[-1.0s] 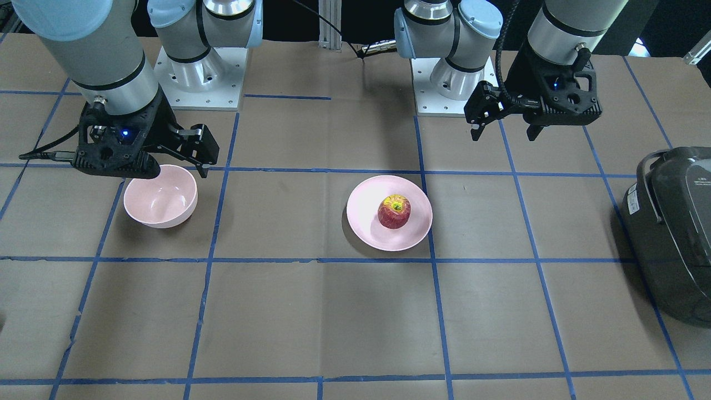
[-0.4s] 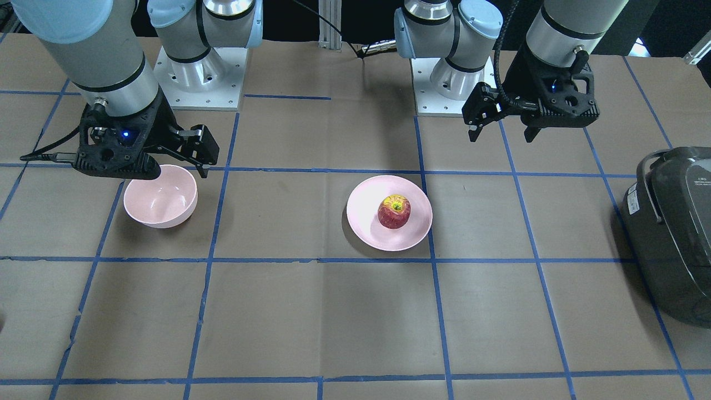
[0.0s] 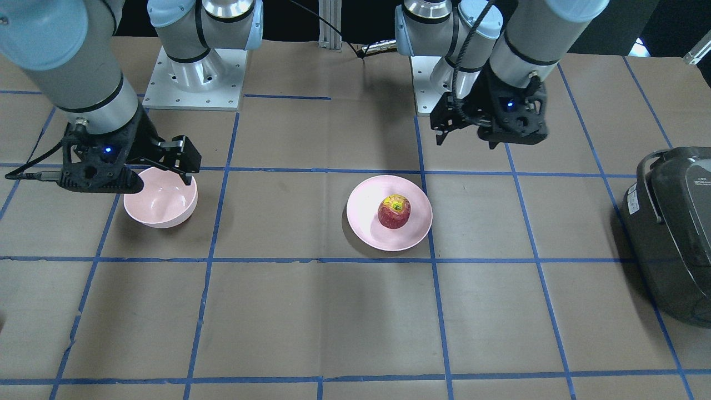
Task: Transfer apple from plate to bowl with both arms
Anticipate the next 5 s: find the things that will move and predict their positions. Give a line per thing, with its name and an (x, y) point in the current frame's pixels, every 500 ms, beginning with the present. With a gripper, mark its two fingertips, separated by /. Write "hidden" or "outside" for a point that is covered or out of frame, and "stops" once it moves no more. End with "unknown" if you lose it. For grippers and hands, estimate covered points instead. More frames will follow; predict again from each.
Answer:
red apple: (394, 211) (394, 211) (394, 211) (394, 211) (394, 211) (389, 207) (380, 199) (372, 192) (345, 195) (305, 205) (279, 214)
pink bowl: (160, 197) (160, 197) (160, 197) (160, 197) (160, 197) (182, 201) (220, 208) (258, 215) (276, 218) stops
robot's left gripper: (489, 145)/(441, 142) (432, 176)/(390, 169) (426, 211)/(386, 206) (416, 222)/(379, 216) (412, 220)/(376, 214) (408, 217)/(380, 212) (416, 207)/(385, 202) (402, 201)/(368, 196) (368, 187)/(334, 187) (318, 201)/(288, 209) (295, 210)/(266, 221)
robot's right gripper: (189, 180)/(133, 178) (145, 201)/(96, 203) (139, 199)/(96, 203) (141, 196)/(104, 200) (149, 191)/(133, 192) (150, 200)/(149, 200) (215, 211)/(213, 211) (251, 214)/(249, 214) (244, 222)/(209, 220) (177, 202)/(126, 196) (137, 186)/(83, 179)

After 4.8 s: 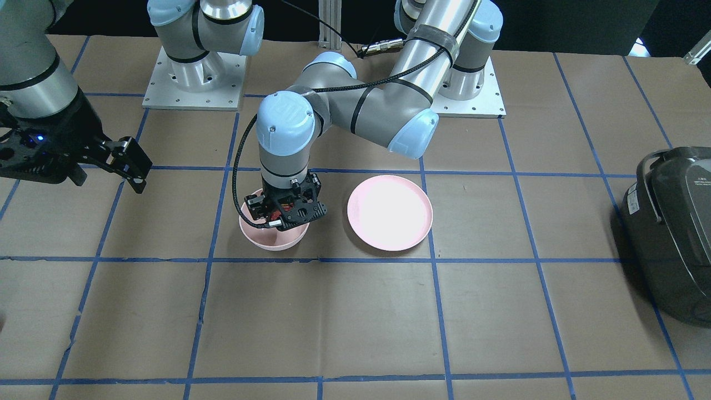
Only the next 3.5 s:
robot's left gripper: (299, 209)/(269, 219) (294, 210)/(260, 222) (305, 201)/(262, 211) (383, 174)/(335, 175) (466, 154)/(414, 150) (487, 151)/(434, 146) stops
robot's right gripper: (142, 189)/(87, 182) (137, 183)/(83, 176) (138, 183)/(85, 175) (149, 172)/(93, 165) (183, 166)/(127, 161) (189, 166)/(133, 163) stops

